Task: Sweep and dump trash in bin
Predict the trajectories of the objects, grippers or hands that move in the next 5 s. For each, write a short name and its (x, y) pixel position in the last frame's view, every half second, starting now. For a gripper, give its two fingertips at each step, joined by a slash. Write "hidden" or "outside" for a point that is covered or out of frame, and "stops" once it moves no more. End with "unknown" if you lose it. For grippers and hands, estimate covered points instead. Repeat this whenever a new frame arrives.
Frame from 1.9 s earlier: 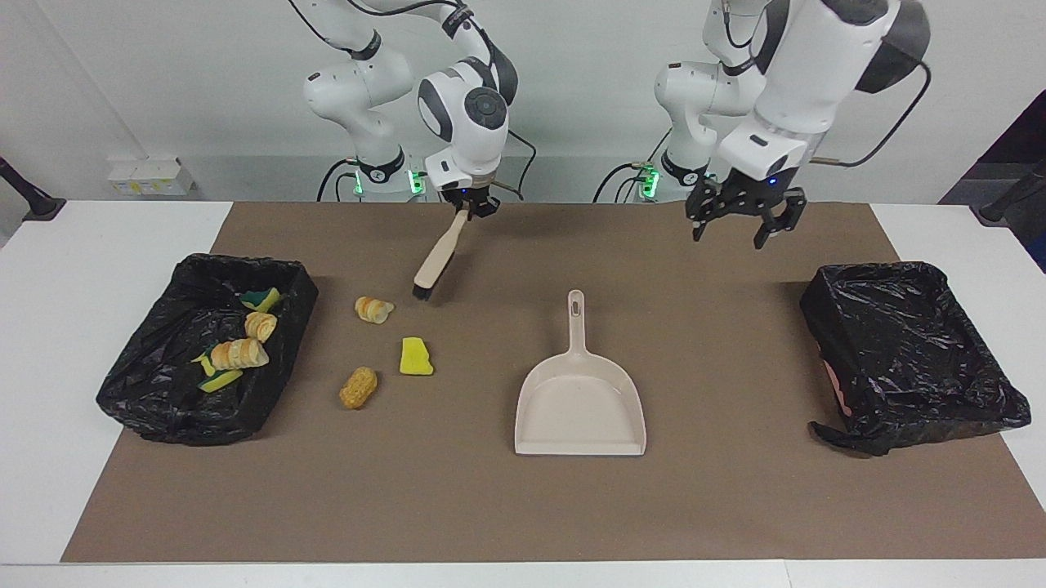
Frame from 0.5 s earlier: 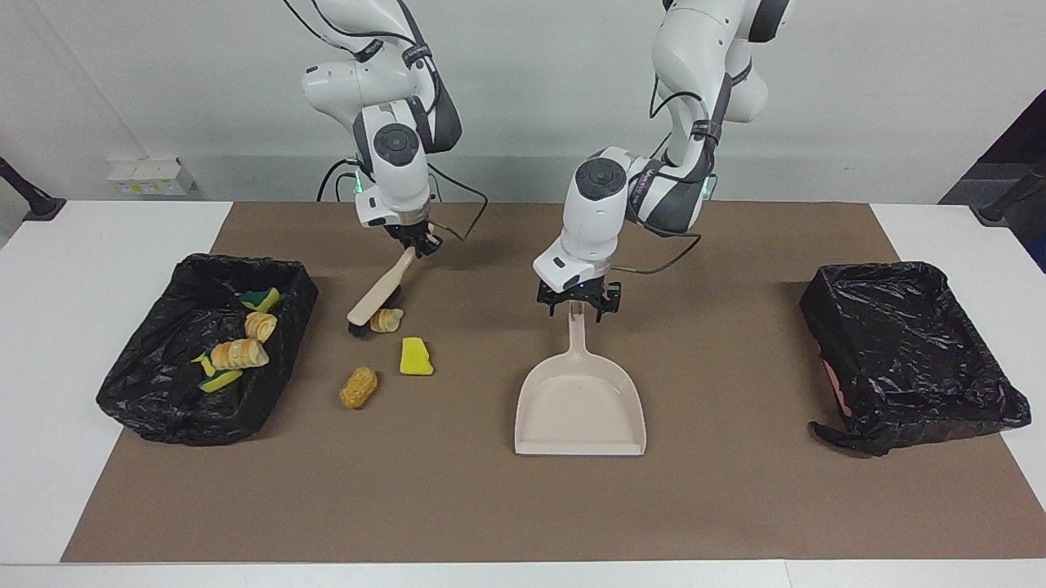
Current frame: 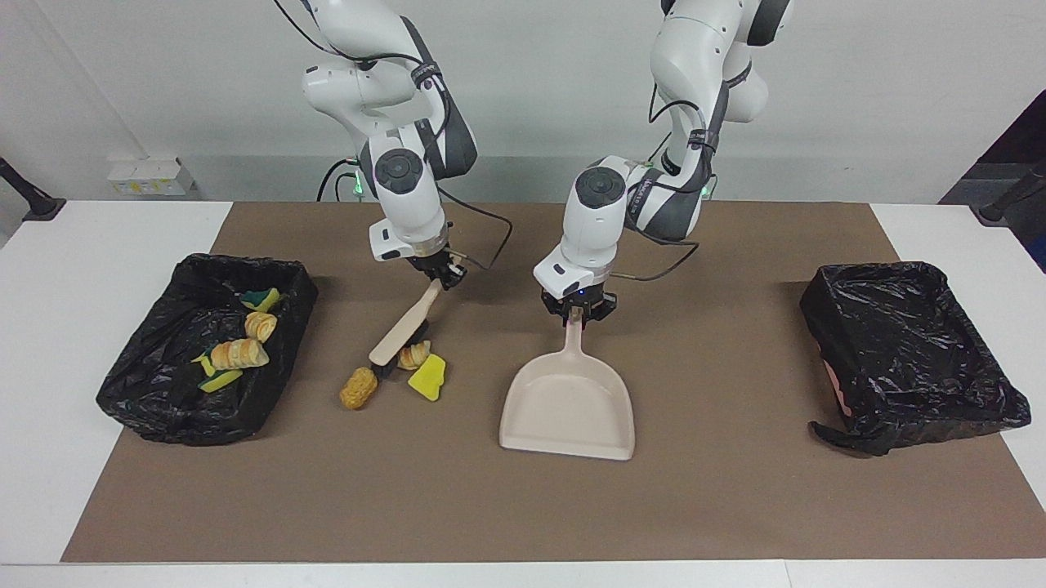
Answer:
beige hand brush: (407, 323) (414, 331) (434, 346) (372, 360) (342, 364) (328, 367) (372, 363) (451, 356) (487, 346) (547, 310) (552, 290)
beige dustpan: (567, 395) (565, 396) (605, 400) (585, 367) (574, 359) (570, 355) stops
small striped croissant: (413, 353) (422, 360) (445, 368) (442, 369) (441, 369) (441, 369) (441, 369) (506, 355) (534, 344) (560, 325) (554, 326)
yellow and green sponge piece: (428, 377) (431, 385) (443, 394) (441, 394) (441, 394) (441, 394) (441, 394) (506, 395) (542, 394) (575, 374) (573, 377)
golden brown bread roll: (358, 387) (358, 387) (358, 387) (358, 387) (358, 387) (358, 387) (397, 382) (476, 373) (513, 367) (571, 344) (589, 347)
robot's left gripper: (564, 325)/(582, 328) (587, 335)/(604, 338) (633, 324)/(648, 331) (649, 316)/(659, 328) (640, 317)/(648, 331) stops
robot's right gripper: (436, 280)/(446, 285) (463, 290)/(474, 294) (450, 290)/(462, 292) (379, 302)/(392, 303) (331, 309)/(345, 309) (348, 311)/(361, 311) (402, 312)/(414, 311) (447, 306)/(459, 305) (496, 288)/(508, 286) (532, 266)/(543, 263) (530, 241)/(542, 238)

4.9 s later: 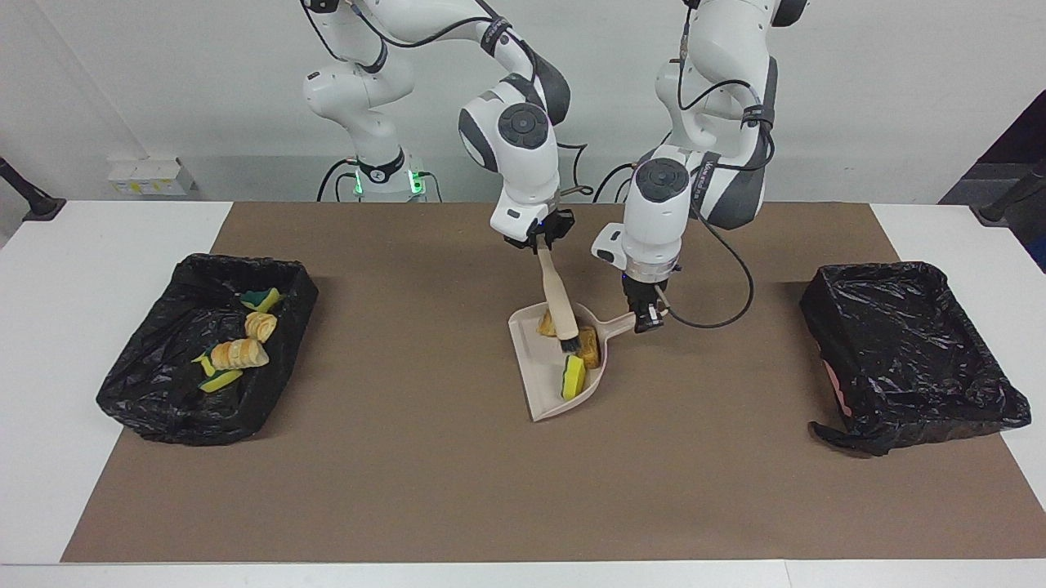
beige hand brush: (556, 294) (534, 271) (534, 240) (545, 225) (557, 220) (564, 221) (561, 231) (556, 240) stops
beige dustpan: (562, 351) (566, 356) (579, 359) (596, 363) (688, 348) (791, 325) (853, 304) (947, 299) (981, 304) (1000, 298) (1003, 289)
small striped croissant: (554, 325) (555, 332) (568, 335) (583, 339) (667, 321) (762, 296) (822, 281) (905, 280) (910, 299) (872, 323) (870, 321)
yellow and green sponge piece: (572, 376) (576, 381) (589, 384) (607, 389) (704, 376) (812, 354) (871, 333) (963, 324) (967, 344) (940, 356) (935, 353)
golden brown bread roll: (588, 346) (591, 350) (604, 354) (621, 360) (712, 342) (814, 317) (874, 298) (967, 289) (955, 305) (913, 393) (916, 403)
robot's left gripper: (635, 319)/(641, 332) (639, 326)/(645, 339) (657, 332)/(663, 345) (693, 342)/(700, 356) (783, 323)/(793, 338) (882, 289)/(894, 304) (984, 255)/(997, 269) outside outside outside outside
robot's right gripper: (533, 246)/(545, 243) (515, 221)/(527, 219) (525, 197)/(536, 197) (542, 184)/(553, 184) (554, 180)/(565, 180) (555, 189)/(565, 190) (550, 200)/(560, 200) (548, 207)/(559, 207) (547, 209)/(561, 210) (537, 211)/(576, 214) (491, 187)/(537, 191)

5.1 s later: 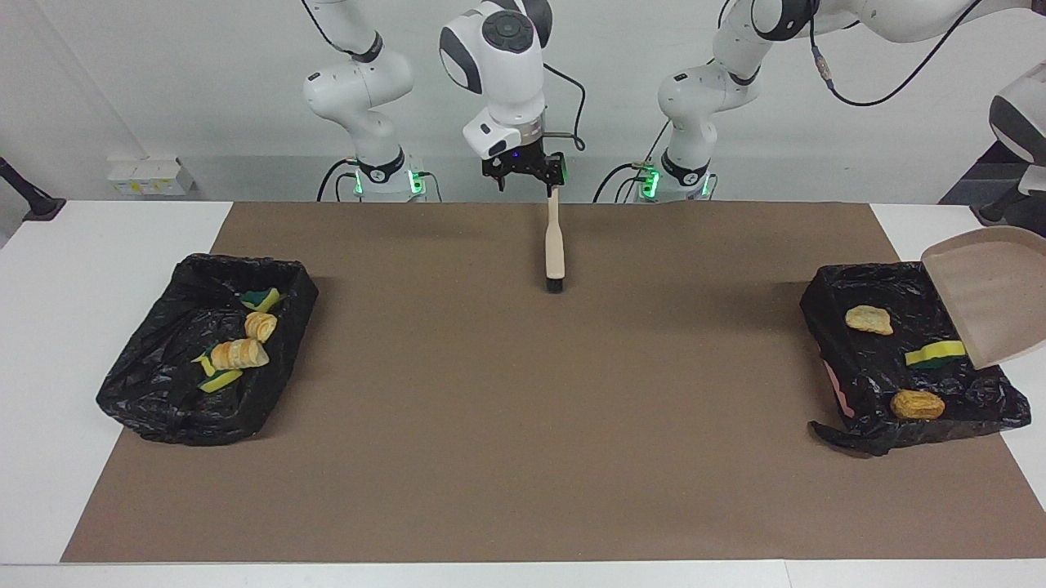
beige dustpan: (1004, 287) (992, 277) (921, 314) (785, 365) (758, 373) (666, 389) (637, 394) (581, 392) stops
yellow and green sponge piece: (935, 353) (941, 374) stops
robot's left gripper: outside outside (979, 261)/(998, 275) (855, 299)/(871, 312) (787, 308)/(803, 320) (710, 319)/(725, 328) (627, 322)/(643, 327) (574, 317)/(590, 319) (564, 321)/(579, 321) (569, 325)/(598, 325) (624, 339)/(670, 334)
robot's right gripper: (483, 187)/(529, 191) (400, 177)/(447, 184) (320, 180)/(373, 186) (281, 189)/(334, 199) (255, 197)/(312, 207) stops

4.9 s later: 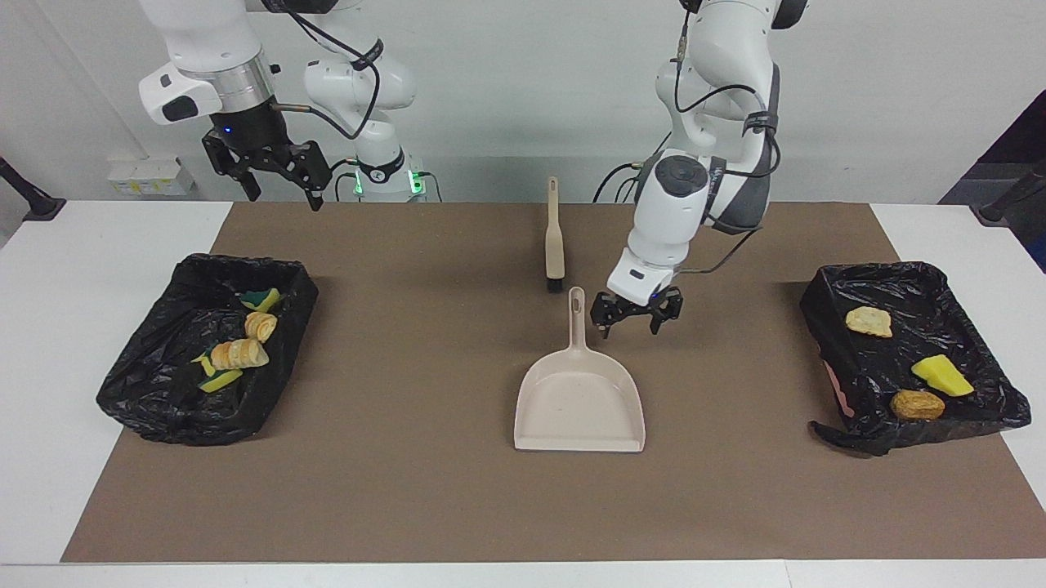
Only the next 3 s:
robot's left gripper: (604, 335)/(649, 332) (742, 328)/(795, 328) (814, 263)/(872, 268) (821, 226)/(878, 230) (824, 209)/(882, 213) stops

